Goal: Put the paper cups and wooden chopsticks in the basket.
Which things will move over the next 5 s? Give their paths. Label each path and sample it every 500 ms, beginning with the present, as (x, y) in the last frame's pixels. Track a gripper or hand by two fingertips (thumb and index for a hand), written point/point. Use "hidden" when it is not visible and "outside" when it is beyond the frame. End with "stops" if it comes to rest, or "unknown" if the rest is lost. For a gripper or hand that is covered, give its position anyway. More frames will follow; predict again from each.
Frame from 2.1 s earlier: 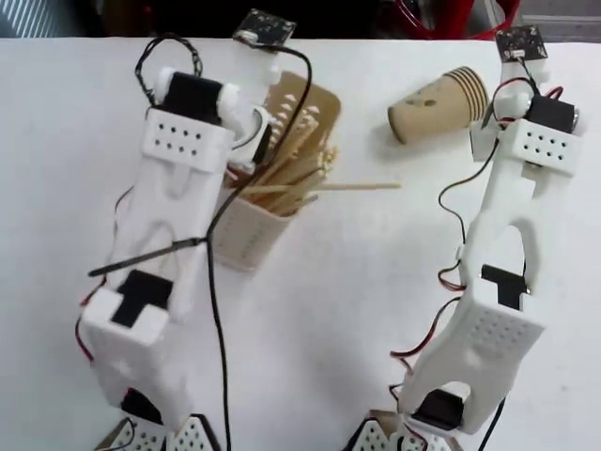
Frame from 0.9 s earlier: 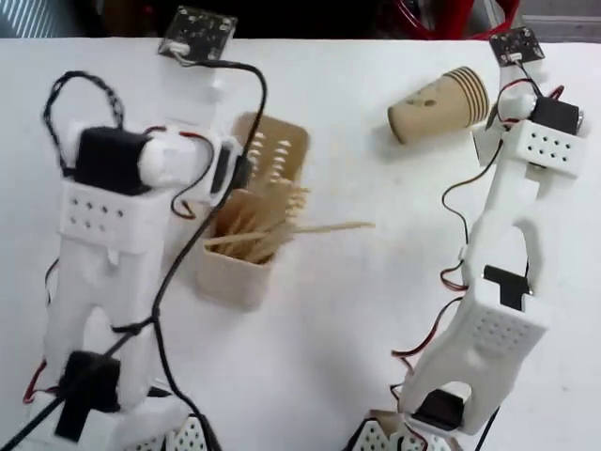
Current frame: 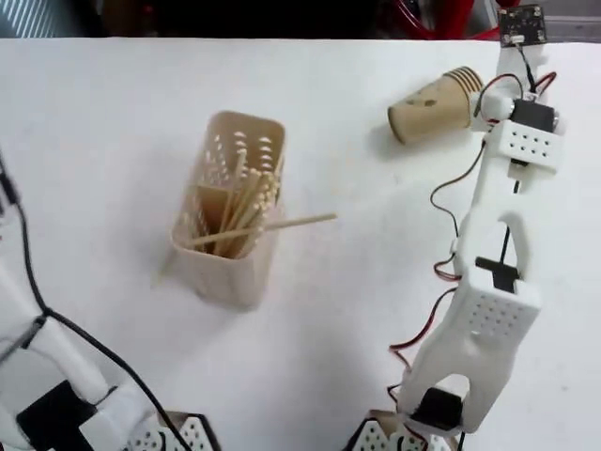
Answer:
stack of brown paper cups: (439, 106) (439, 106) (445, 118) (451, 130) (479, 193) (482, 216) (482, 216) (482, 216) (482, 216) (482, 216) (476, 207)
right gripper: (476, 128)/(516, 133) (470, 92)/(507, 99) (462, 113)/(500, 109) (454, 134)/(492, 118) (567, 152)/(597, 162) outside outside (522, 186)/(560, 195) (441, 184)/(483, 188) (438, 209)/(483, 209) (408, 224)/(452, 219)

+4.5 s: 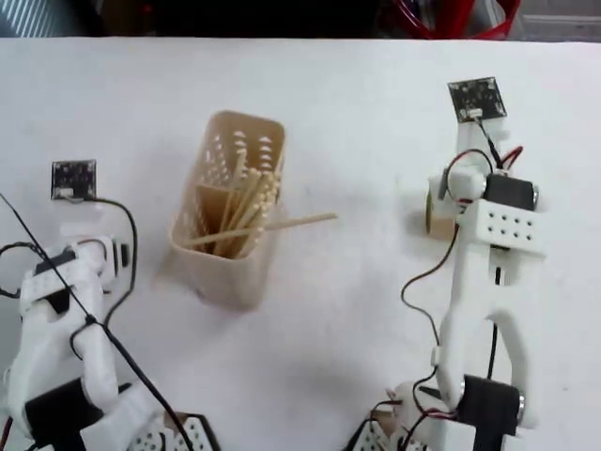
stack of brown paper cups: (482, 216) (476, 207) (474, 200) (489, 205) (490, 204) (447, 174) (412, 150) (408, 150) (405, 150) (404, 150) (457, 152)
right gripper: (438, 209)/(483, 209) (408, 224)/(452, 219) (393, 234)/(436, 226) (435, 220)/(477, 216) (441, 195)/(483, 195) (402, 225)/(443, 216) (375, 244)/(416, 230) (400, 224)/(440, 215) (424, 203)/(465, 200) (423, 187)/(466, 185) (436, 229)/(476, 227)

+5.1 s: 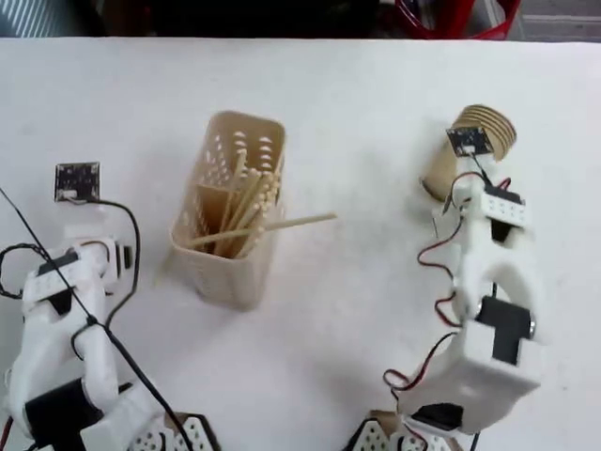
stack of brown paper cups: (470, 152) (489, 171) (505, 186) (511, 188) (516, 189) (516, 189) (516, 189) (516, 189) (516, 187) (502, 161) (484, 131)
right gripper: (439, 239)/(479, 237) (471, 217)/(508, 217) (497, 201)/(531, 202) (475, 236)/(509, 229) (445, 261)/(482, 247) (453, 234)/(491, 222) (452, 232)/(490, 218) (461, 221)/(500, 209) (464, 221)/(501, 208) (460, 208)/(499, 196) (455, 191)/(496, 179)

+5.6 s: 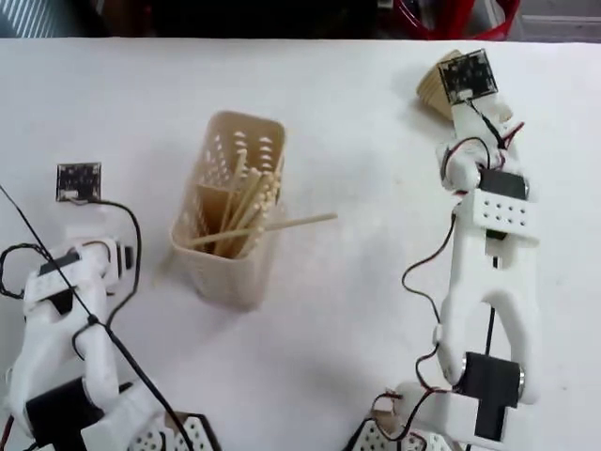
stack of brown paper cups: (462, 94) (460, 98) (456, 102) (455, 103) (389, 206) (389, 211) (389, 216) (389, 220) (389, 220) (393, 217) (415, 201)
left gripper: (105, 278)/(94, 279) (108, 277)/(97, 278) (111, 275)/(100, 276) (116, 283)/(104, 283) stops
right gripper: (449, 171)/(493, 160) (444, 236)/(481, 225) (445, 263)/(460, 263) (430, 299)/(447, 293) (430, 299)/(447, 293) (433, 299)/(451, 292) (435, 299)/(455, 292) (438, 292)/(464, 282) (432, 259)/(477, 240) (411, 234)/(449, 218) (449, 227)/(485, 227)
hand on the right: outside outside outside (480, 168)/(530, 113) (430, 239)/(426, 190) outside outside outside outside outside outside

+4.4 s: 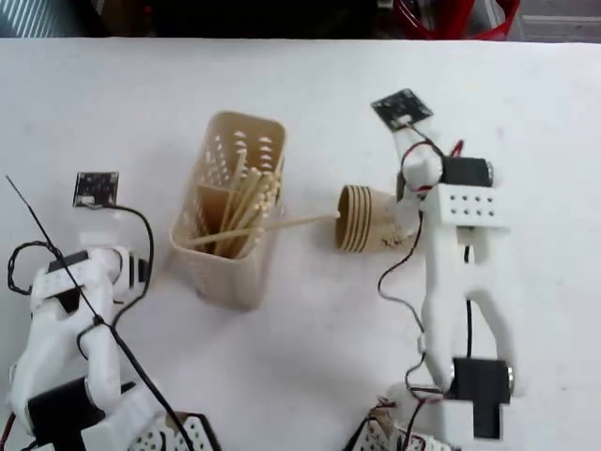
stack of brown paper cups: (389, 220) (411, 204) (422, 198) (397, 200) (386, 199) (397, 193) (395, 192) (374, 198) (374, 198) (388, 209) (411, 226)
right gripper: (404, 235)/(441, 216) (441, 228)/(478, 225) (473, 240)/(507, 246) (500, 250)/(535, 257) (495, 241)/(531, 248) (469, 225)/(505, 231) (453, 219)/(490, 224) (430, 211)/(470, 211) (355, 189)/(397, 181) (340, 186)/(381, 178) (375, 190)/(415, 187)

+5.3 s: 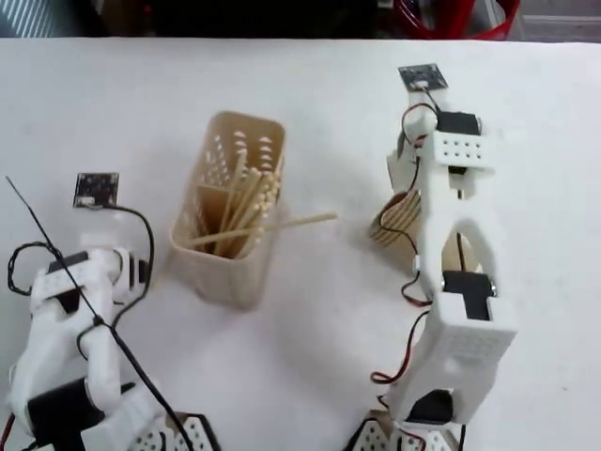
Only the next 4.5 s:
stack of brown paper cups: (424, 237) (404, 203) hidden (488, 210) (490, 218) (500, 220) (509, 225) (517, 229) stops
right gripper: (396, 192)/(436, 192) (411, 152)/(455, 153) (351, 36)/(423, 45) (453, 179)/(494, 173) (431, 199)/(469, 191) (438, 194)/(477, 190) (456, 195)/(494, 193) (469, 195)/(507, 195) (473, 193)/(511, 195) (486, 195)/(522, 198)

